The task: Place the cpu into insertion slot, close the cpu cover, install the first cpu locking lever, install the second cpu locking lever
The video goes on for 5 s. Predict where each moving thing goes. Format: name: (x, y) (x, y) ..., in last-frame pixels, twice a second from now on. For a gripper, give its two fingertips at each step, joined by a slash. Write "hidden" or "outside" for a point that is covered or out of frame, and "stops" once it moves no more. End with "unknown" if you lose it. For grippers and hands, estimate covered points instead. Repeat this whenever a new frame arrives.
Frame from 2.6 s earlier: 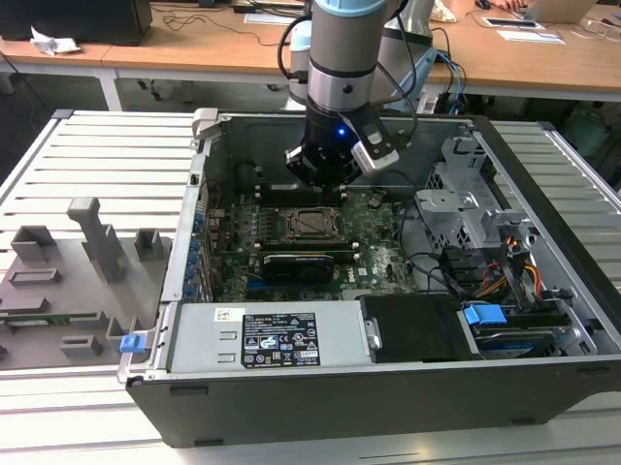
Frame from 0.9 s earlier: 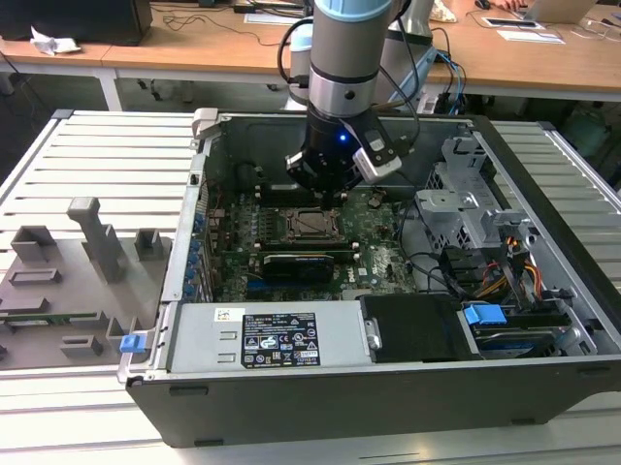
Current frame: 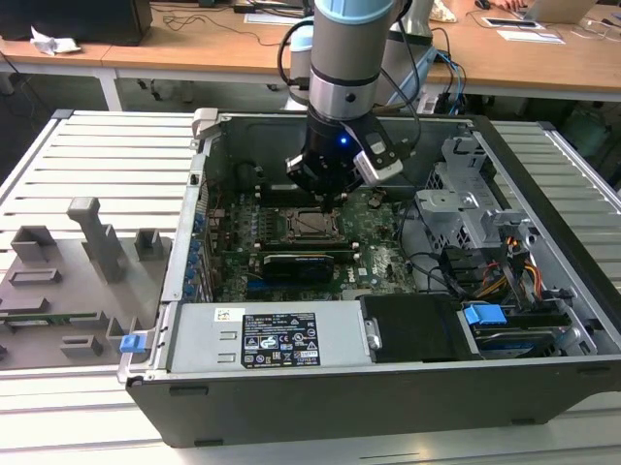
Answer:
second metal CPU locking lever: (327, 230) (327, 230) (326, 230) (326, 230) (326, 230) (323, 230) (318, 232) (315, 233) (312, 235) (310, 237) (308, 238)
gripper: (325, 221)/(325, 221) (325, 222)/(325, 222) (326, 226)/(325, 226) (326, 234)/(325, 234) (325, 240)/(325, 240) (319, 240)/(319, 240) (310, 243)/(310, 243) (308, 245)/(307, 245) (300, 245)/(300, 245) (295, 248)/(295, 248) (290, 249)/(290, 249)

